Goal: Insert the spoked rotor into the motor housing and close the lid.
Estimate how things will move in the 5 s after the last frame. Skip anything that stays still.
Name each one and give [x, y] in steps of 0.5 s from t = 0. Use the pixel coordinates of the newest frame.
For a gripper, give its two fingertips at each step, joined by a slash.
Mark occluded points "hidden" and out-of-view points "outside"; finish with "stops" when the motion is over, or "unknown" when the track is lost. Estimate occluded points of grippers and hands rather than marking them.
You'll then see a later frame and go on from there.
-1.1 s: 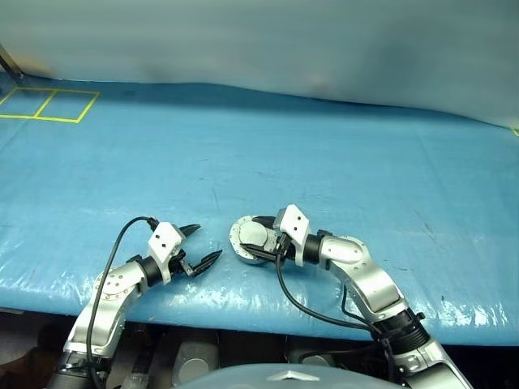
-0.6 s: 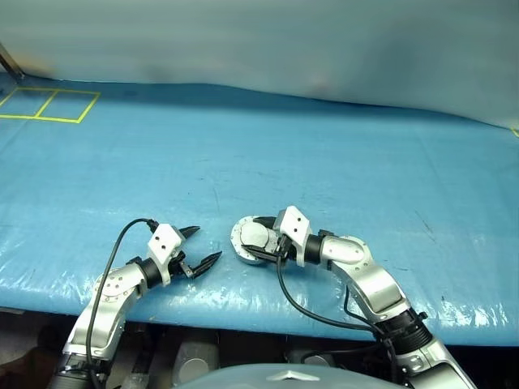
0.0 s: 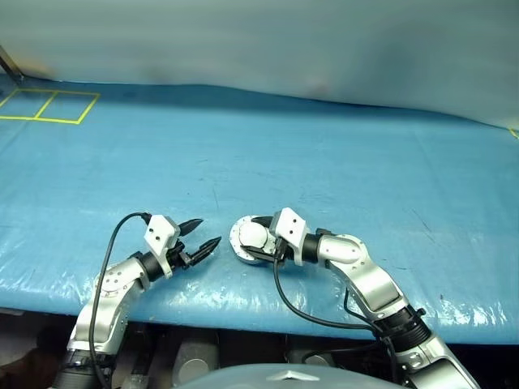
round silver motor housing: [253, 239] [254, 240] [254, 240] [256, 241] [265, 240] [267, 240] [266, 240] [265, 240] [265, 230] [273, 204] [262, 194]
left gripper: [204, 220]/[221, 237] [218, 222]/[228, 232] [230, 225]/[235, 230] [242, 230]/[243, 231] [251, 240]/[253, 242] [254, 243]/[255, 245] [254, 244]/[255, 246] [249, 241]/[251, 243] [234, 219]/[237, 219] [223, 209]/[234, 208] [237, 213]/[247, 204]
right gripper: [251, 220]/[240, 246] [251, 220]/[241, 247] [252, 220]/[242, 247] [256, 217]/[244, 243] [268, 202]/[249, 224] [293, 220]/[277, 225] [282, 233]/[278, 227] [282, 236]/[280, 228] [282, 229]/[281, 219] [291, 204]/[292, 194] [283, 196]/[283, 185]

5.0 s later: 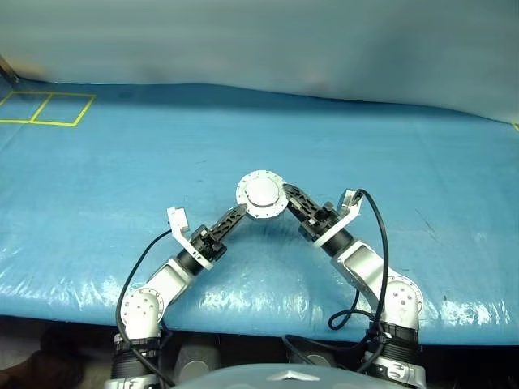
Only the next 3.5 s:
round silver motor housing: [262, 194] [250, 202] [247, 201] [222, 197] [178, 178] [174, 180] [169, 182] [166, 184]
left gripper: [237, 213]/[247, 204] [249, 208]/[259, 197] [247, 206]/[255, 195] [224, 200]/[228, 188] [180, 178]/[181, 168] [187, 183]/[197, 182] [195, 188]/[214, 197] [199, 190]/[227, 207]
right gripper: [283, 196]/[283, 185] [272, 201]/[270, 191] [275, 196]/[273, 185] [288, 183]/[285, 175] [286, 188]/[285, 179] [293, 187]/[284, 186] [300, 187]/[283, 192] [307, 189]/[285, 200]

